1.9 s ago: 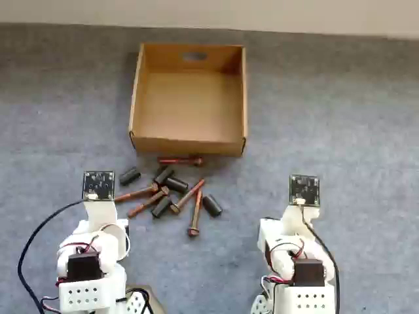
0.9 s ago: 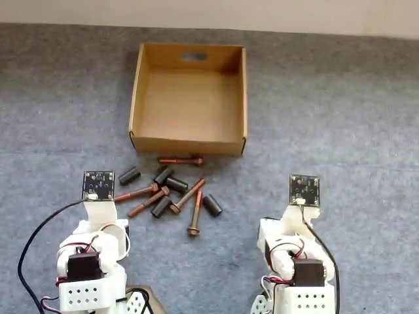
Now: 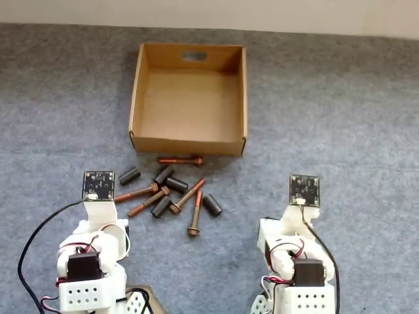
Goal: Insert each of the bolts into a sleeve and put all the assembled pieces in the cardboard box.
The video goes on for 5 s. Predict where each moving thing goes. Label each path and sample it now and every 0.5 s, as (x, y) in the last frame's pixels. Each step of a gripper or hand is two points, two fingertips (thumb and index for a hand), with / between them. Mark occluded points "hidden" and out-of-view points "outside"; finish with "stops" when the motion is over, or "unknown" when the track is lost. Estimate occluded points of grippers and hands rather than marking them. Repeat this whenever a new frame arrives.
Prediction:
right gripper: (274, 219)/(281, 219) (235, 198)/(243, 196) (218, 179)/(230, 173) (208, 197)/(226, 187) (202, 211)/(220, 198) (201, 213)/(218, 199) (202, 211)/(218, 199) (206, 208)/(219, 200) (206, 207)/(217, 200) (224, 204)/(235, 198) (254, 213)/(266, 209)
human hand: outside outside outside (76, 11)/(50, 10) outside (43, 18)/(16, 22) outside outside outside outside outside

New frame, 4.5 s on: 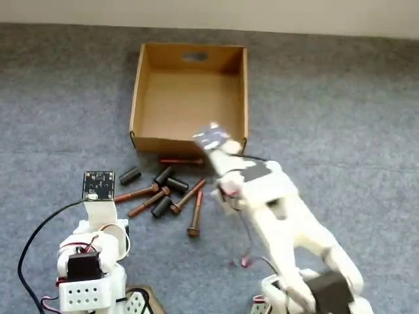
copper-colored bolt: (136, 194) (136, 194) (136, 194) (136, 194) (136, 194) (136, 194) (136, 194) (136, 194) (132, 193) (120, 192) hidden
left gripper: (113, 222)/(106, 222) (113, 222)/(106, 222) (113, 222)/(106, 222) (113, 222)/(106, 222) (111, 214)/(103, 214) (91, 186)/(72, 186) (112, 191)/(97, 183) (132, 196)/(122, 183) (138, 196)/(131, 184) (125, 193)/(119, 186) (87, 204)/(81, 201)
right gripper: (224, 204)/(235, 198) (254, 213)/(266, 209) (254, 215)/(266, 211) (256, 212)/(268, 208) (259, 206)/(270, 203) (258, 198)/(270, 197) (257, 198)/(269, 197) (257, 200)/(269, 199) stops

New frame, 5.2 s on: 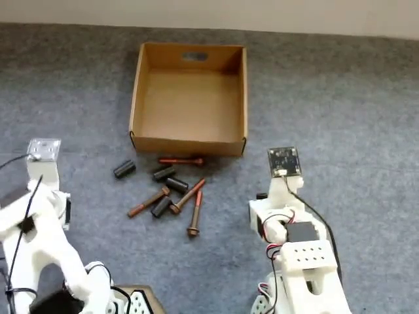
black cylindrical sleeve: (263, 202) (263, 203) (263, 203) (263, 203) (259, 195) (249, 180) (233, 162) (232, 159) (232, 160) (232, 161) hidden
copper-colored bolt: hidden hidden (67, 221) (71, 221) hidden hidden (138, 119) (200, 108) (215, 111) (231, 114) (240, 132)
left gripper: (65, 211)/(58, 211) (71, 215)/(64, 215) (69, 210)/(63, 210) (74, 206)/(68, 207) (69, 192)/(63, 193) (72, 164)/(65, 164) (143, 111)/(133, 110) (206, 101)/(194, 98) (222, 103)/(210, 100) (238, 106)/(227, 103) (247, 126)/(236, 122)
right gripper: (257, 201)/(268, 200) (257, 203)/(268, 201) (257, 203)/(268, 201) (257, 203)/(268, 201) (252, 195)/(264, 193) (241, 180)/(256, 176) (224, 161)/(241, 157) (223, 158)/(240, 153) (223, 158)/(241, 154) (223, 159)/(241, 154) (234, 157)/(250, 153)

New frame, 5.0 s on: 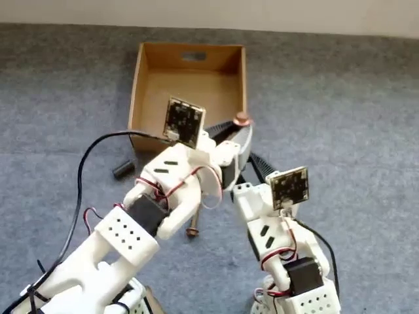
black cylindrical sleeve: hidden hidden (243, 158) (243, 161) (242, 164) (242, 167) (242, 171) stops
copper-colored bolt: (240, 132) (232, 144) (242, 150) (242, 155) (242, 160) (242, 166) (241, 169) stops
left gripper: (247, 126)/(236, 122) (239, 138)/(227, 133) (244, 147)/(234, 140) (205, 153)/(190, 147) (165, 159)/(147, 155) (126, 165)/(103, 162) (118, 179)/(102, 177) (112, 188)/(100, 188) stops
right gripper: (234, 157)/(250, 153) (227, 158)/(244, 154) (236, 154)/(251, 149) (235, 157)/(251, 152) (234, 159)/(250, 156) (234, 162)/(250, 159) (233, 166)/(249, 163) stops

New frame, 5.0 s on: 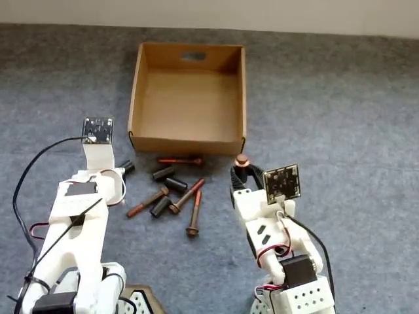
black cylindrical sleeve: (242, 173) (244, 166) (242, 121) (215, 93) hidden (208, 109) hidden hidden hidden (212, 121) (211, 121)
copper-colored bolt: (241, 171) (244, 165) (242, 120) (215, 97) (209, 106) (208, 116) (210, 121) stops
right gripper: (233, 168)/(249, 165) (236, 162)/(252, 159) (233, 119)/(249, 116) (209, 93)/(221, 90) (204, 100)/(215, 98) (202, 110)/(214, 108) (204, 115)/(216, 113) (204, 116)/(217, 114) (205, 118)/(221, 115) (204, 112)/(223, 108) (200, 111)/(221, 106)

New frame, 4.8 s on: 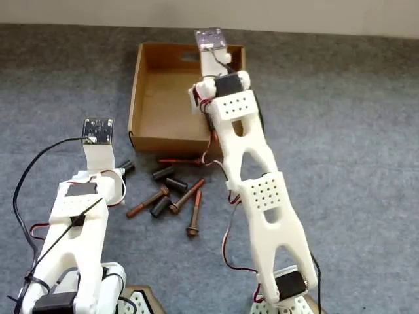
black cylindrical sleeve: (211, 121) hidden hidden (232, 120) hidden hidden hidden hidden hidden (232, 120) (232, 120)
copper-colored bolt: (212, 123) hidden hidden (232, 124) hidden hidden hidden hidden hidden (232, 124) (232, 124)
left gripper: (113, 189)/(101, 189) (113, 189)/(101, 189) (113, 189)/(101, 189) (113, 189)/(101, 189) (113, 189)/(101, 189) (113, 189)/(101, 189) (113, 189)/(101, 189) (113, 189)/(101, 189) (113, 189)/(101, 189) (110, 189)/(99, 189) (101, 188)/(90, 190)
right gripper: (202, 106)/(223, 101) (198, 118)/(219, 113) (202, 113)/(223, 108) (201, 118)/(221, 112) (201, 99)/(223, 94) (203, 102)/(226, 96) (205, 105)/(230, 99) (196, 124)/(219, 115) (182, 154)/(202, 142) (186, 185)/(203, 172) (181, 195)/(196, 181)

